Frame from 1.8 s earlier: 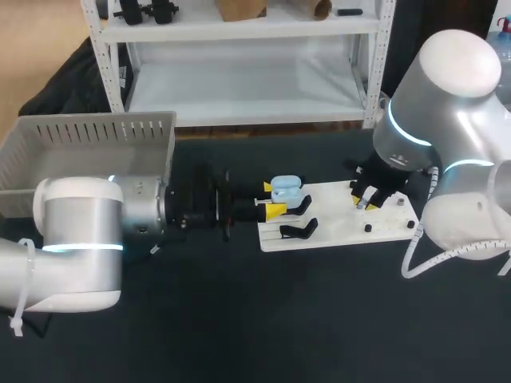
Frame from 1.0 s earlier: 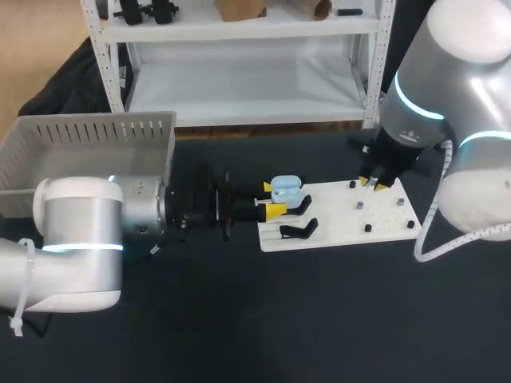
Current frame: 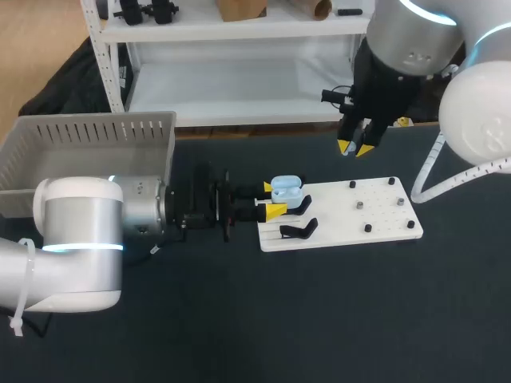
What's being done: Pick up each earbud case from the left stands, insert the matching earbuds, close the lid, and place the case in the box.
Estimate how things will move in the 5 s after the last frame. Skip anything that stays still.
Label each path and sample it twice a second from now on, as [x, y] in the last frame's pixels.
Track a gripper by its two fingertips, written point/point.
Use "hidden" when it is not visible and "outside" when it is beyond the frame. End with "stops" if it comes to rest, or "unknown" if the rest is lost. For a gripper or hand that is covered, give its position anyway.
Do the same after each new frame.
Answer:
light blue earbud: [350, 148] [331, 156] [312, 164] [302, 171] [295, 177] [288, 184] [286, 185] [285, 187] [286, 189] stops
robot's right gripper: [347, 149]/[357, 151] [332, 158]/[341, 158] [306, 168]/[315, 168] [301, 169]/[311, 169] [285, 182]/[294, 181] [285, 185]/[294, 184] [282, 185]/[290, 184] [280, 186]/[288, 185] [282, 189]/[290, 187] stops

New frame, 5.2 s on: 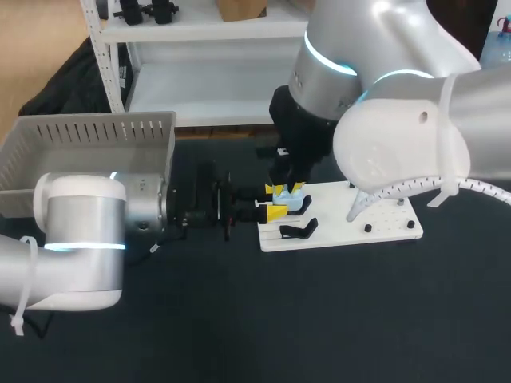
light blue earbud case: [288, 195] [288, 195] [288, 195] [288, 195] [288, 195] [288, 195] [288, 196] [287, 197] [261, 184] [215, 160] [156, 126]
robot's left gripper: [286, 197]/[287, 207] [286, 197]/[287, 207] [286, 197]/[287, 207] [286, 197]/[287, 207] [286, 197]/[287, 207] [286, 197]/[287, 207] [286, 197]/[287, 207] [286, 197]/[287, 207] [267, 185]/[269, 194] [210, 162]/[214, 171] [151, 126]/[156, 133]
robot's right gripper: [281, 191]/[289, 190] [280, 191]/[289, 190] [280, 195]/[289, 193] [262, 180]/[302, 176] [286, 163]/[335, 163] [291, 175]/[339, 175] [293, 184]/[341, 184] [300, 161]/[349, 164] [330, 150]/[380, 158] stops

